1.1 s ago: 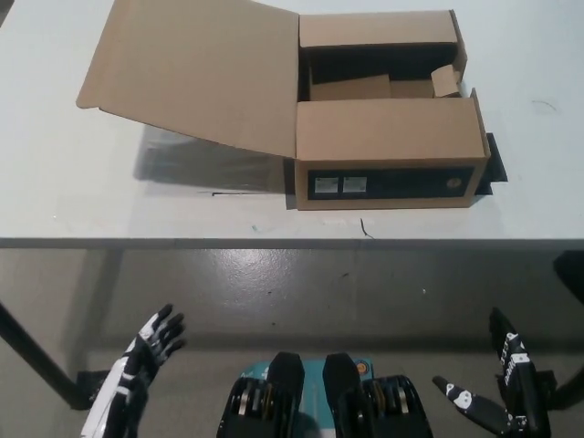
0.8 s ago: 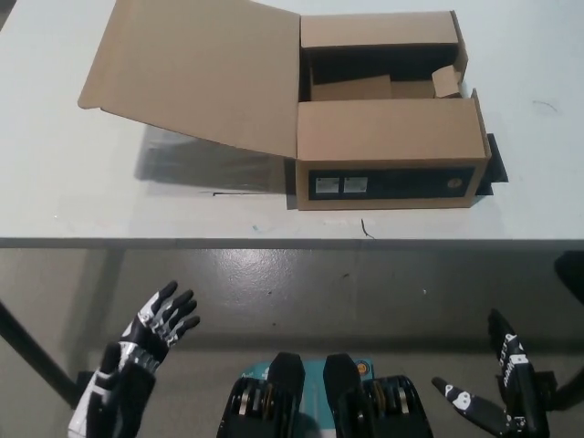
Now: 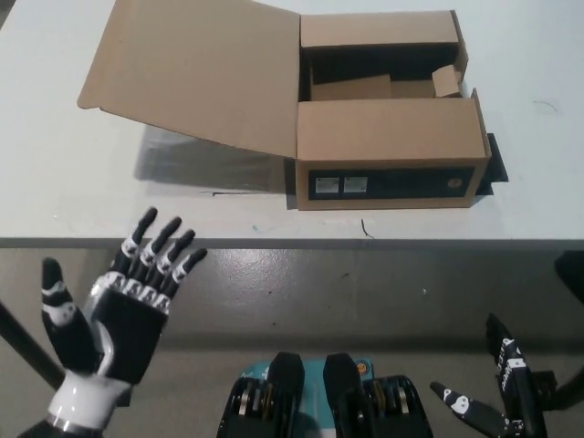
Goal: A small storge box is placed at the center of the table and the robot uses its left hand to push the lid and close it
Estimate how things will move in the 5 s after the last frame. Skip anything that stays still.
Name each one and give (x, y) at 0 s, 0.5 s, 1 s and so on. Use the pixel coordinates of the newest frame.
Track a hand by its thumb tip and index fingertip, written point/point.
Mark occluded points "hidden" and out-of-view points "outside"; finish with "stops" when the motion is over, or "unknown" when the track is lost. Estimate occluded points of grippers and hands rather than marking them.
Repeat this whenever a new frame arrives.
brown cardboard box lid: (197, 69) (197, 69) (197, 69) (197, 69) (194, 64) (195, 68) (195, 68) (194, 66) (310, 43) (401, 55) (400, 82)
left robot hand: (50, 260)/(153, 209) (18, 207)/(130, 158) (31, 190)/(131, 146) (56, 152)/(149, 120) (83, 145)/(169, 121) (102, 179)/(183, 162) (108, 111)/(182, 119) (133, 69)/(199, 80) (209, 9)/(273, 13) (319, 4)/(367, 11) (353, 18)/(395, 42)
right robot hand: (432, 384)/(491, 315) (432, 384)/(491, 315) (433, 376)/(494, 308) (432, 372)/(495, 304) (430, 369)/(492, 299) (430, 369)/(492, 299) (430, 369)/(492, 299) (427, 368)/(490, 299) (421, 371)/(481, 298) (416, 373)/(472, 297) (414, 372)/(468, 295)

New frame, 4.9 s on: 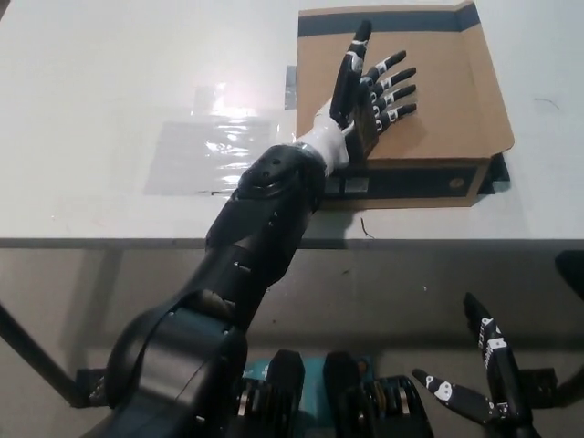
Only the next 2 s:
left robot hand: (367, 22)/(404, 53) (296, 0)/(358, 0) (162, 58)/(239, 43) (57, 261)/(145, 209) (105, 341)/(168, 299)
right robot hand: (413, 371)/(468, 294) (414, 375)/(469, 298) (415, 380)/(468, 304) stops

